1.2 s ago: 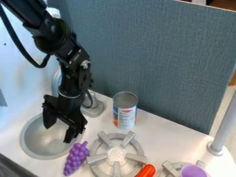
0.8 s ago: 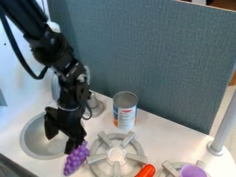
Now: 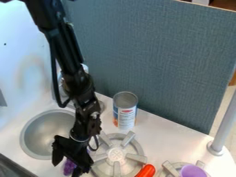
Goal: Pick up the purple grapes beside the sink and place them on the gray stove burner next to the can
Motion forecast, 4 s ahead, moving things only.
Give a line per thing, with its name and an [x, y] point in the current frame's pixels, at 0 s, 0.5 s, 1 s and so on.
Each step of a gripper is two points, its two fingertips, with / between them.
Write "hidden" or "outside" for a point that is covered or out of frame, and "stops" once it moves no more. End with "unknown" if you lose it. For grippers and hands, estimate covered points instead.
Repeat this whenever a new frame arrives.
purple toy grapes: [76, 159] [74, 158] [71, 152] [79, 140] [104, 140] [112, 146] [116, 147] stops
black robot gripper: [55, 166]/[74, 176] [58, 162]/[75, 176] [58, 156]/[72, 166] [68, 144]/[81, 153] [91, 143]/[105, 153] [99, 149]/[112, 160] [101, 151]/[118, 161] [90, 145]/[108, 157] [84, 141]/[103, 154]

